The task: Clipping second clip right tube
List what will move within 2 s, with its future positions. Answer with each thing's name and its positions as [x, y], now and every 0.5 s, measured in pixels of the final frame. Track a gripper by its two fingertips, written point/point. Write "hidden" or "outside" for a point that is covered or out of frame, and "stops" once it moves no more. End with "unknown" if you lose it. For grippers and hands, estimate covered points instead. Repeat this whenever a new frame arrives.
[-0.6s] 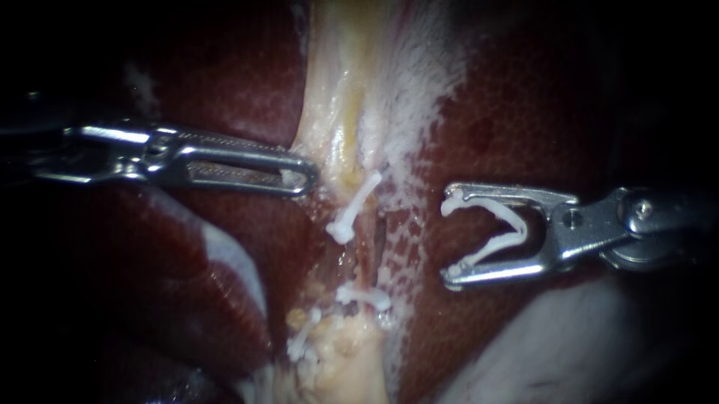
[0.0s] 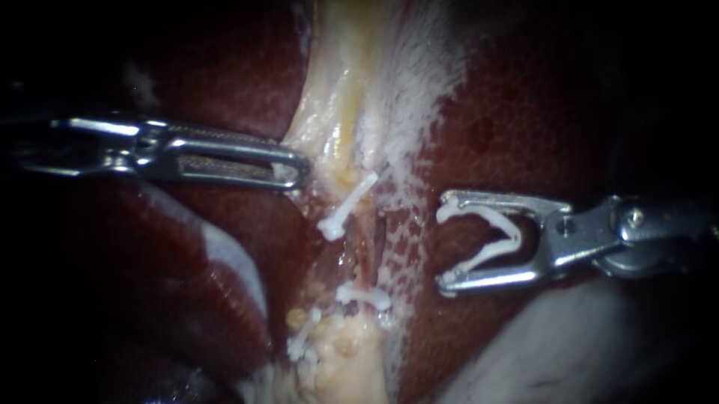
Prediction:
white surgical clip: [486, 241] [444, 275] [393, 294] [366, 301] [366, 298]
gallbladder neck tissue: [336, 117] [315, 110] [309, 117] stops
closed white surgical clip: [347, 206] [299, 189] [295, 200] stops
left gripper: [304, 177]/[308, 165] [256, 139]/[261, 125] [249, 153]/[253, 139] stops
right gripper: [440, 198]/[439, 291] [403, 240]/[398, 319] [366, 261]/[349, 335] [334, 270]/[322, 341] [327, 284]/[320, 321]

